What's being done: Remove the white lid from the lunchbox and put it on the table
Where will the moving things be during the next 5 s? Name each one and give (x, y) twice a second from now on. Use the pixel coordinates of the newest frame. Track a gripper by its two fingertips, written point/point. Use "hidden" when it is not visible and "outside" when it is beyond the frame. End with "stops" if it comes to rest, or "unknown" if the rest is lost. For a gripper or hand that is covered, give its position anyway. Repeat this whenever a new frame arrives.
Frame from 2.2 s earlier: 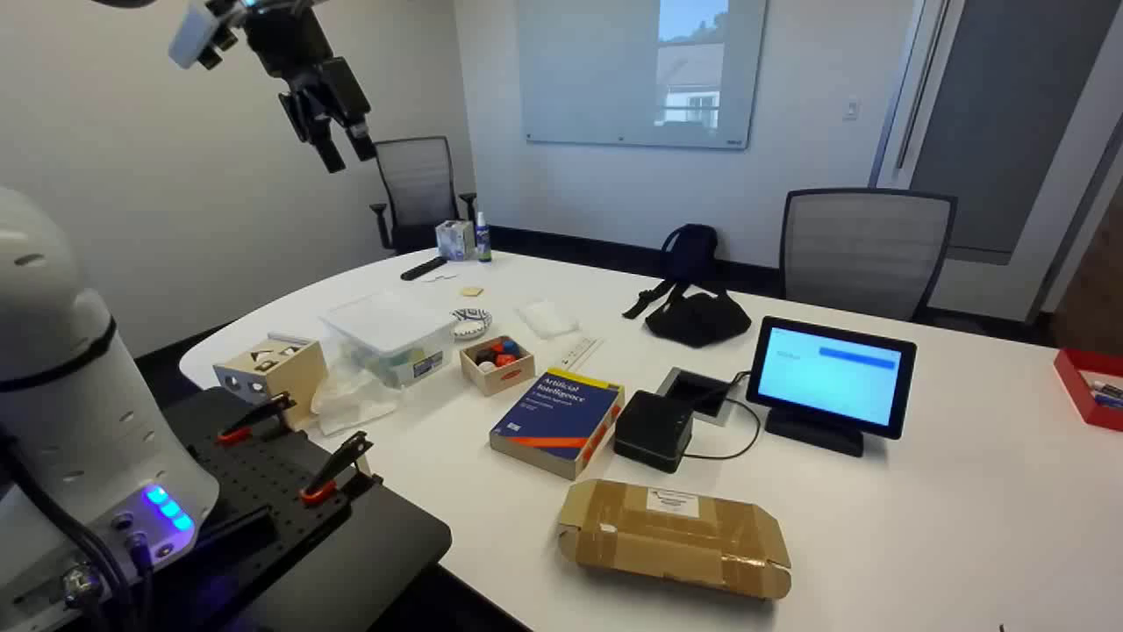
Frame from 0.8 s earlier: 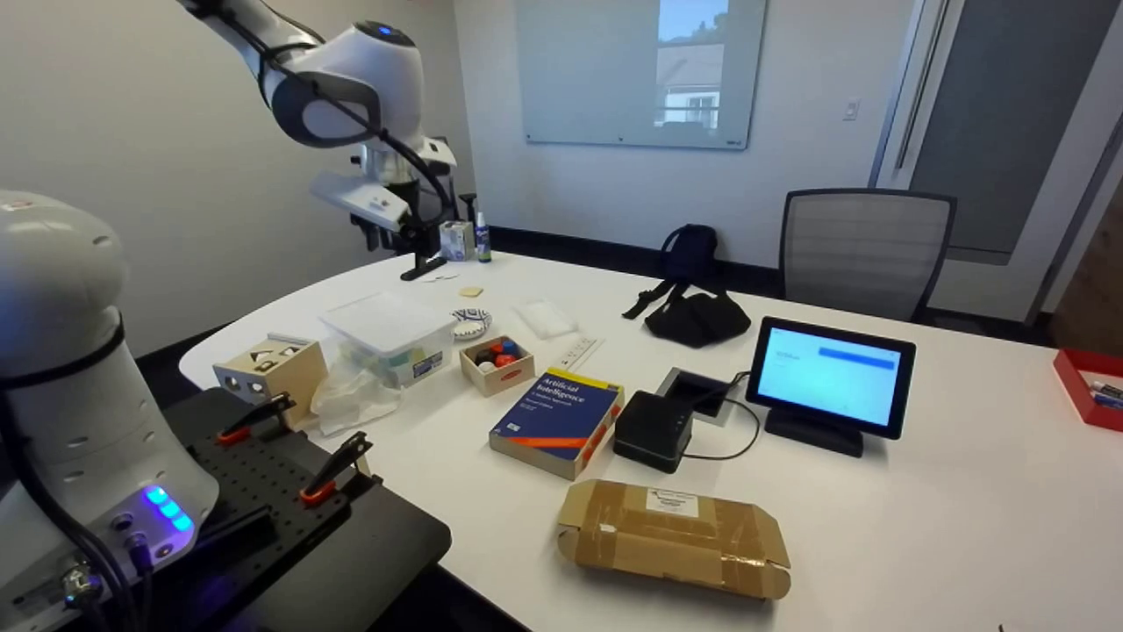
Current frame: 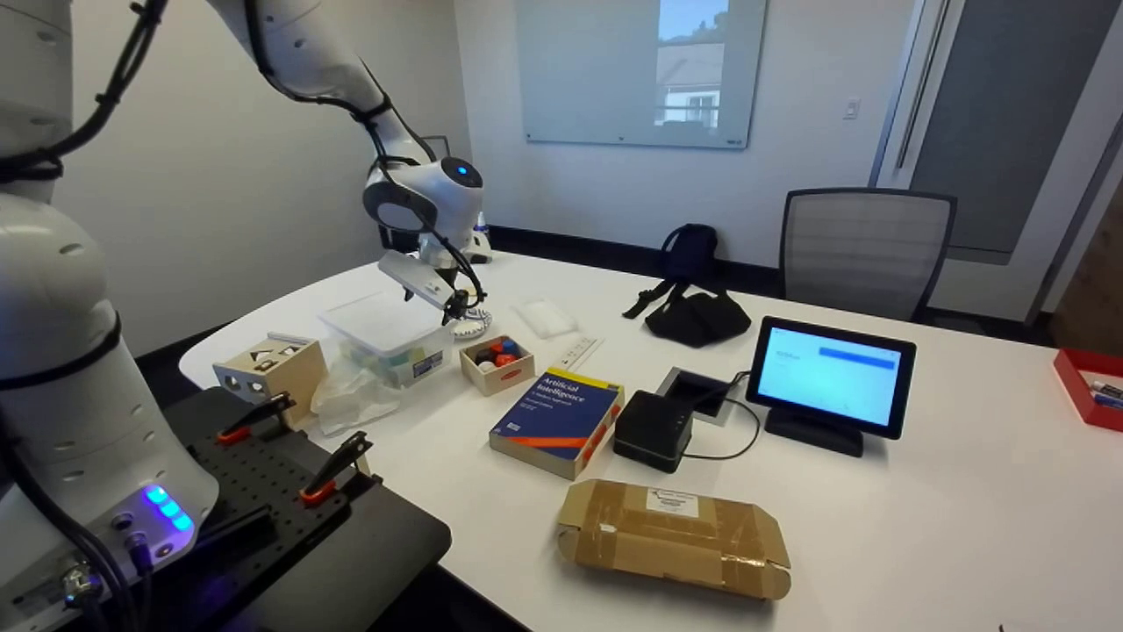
gripper: (445, 323)/(410, 302) (443, 342)/(412, 320) (430, 345)/(401, 325) (420, 343)/(408, 336) (415, 334)/(409, 330) (407, 323)/(401, 319) (418, 292)/(413, 287) (452, 268)/(445, 259) (429, 300)/(409, 273) (385, 324)/(359, 296) (371, 335)/(344, 308)

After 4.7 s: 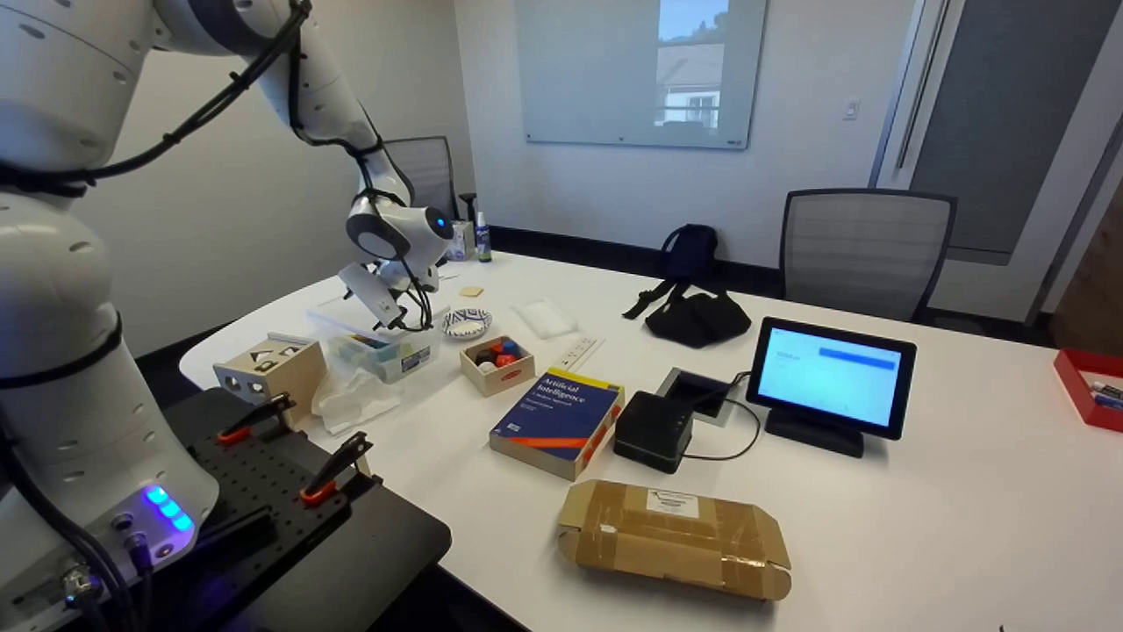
gripper: (377, 328)/(349, 301) (368, 340)/(340, 313) (373, 345)/(344, 322) (384, 348)/(352, 329) (387, 339)/(355, 322) (384, 337)/(349, 324) (372, 337)/(337, 328) (366, 326)/(331, 321) (354, 312)/(318, 310) (350, 315)/(315, 316) (344, 328)/(305, 330)

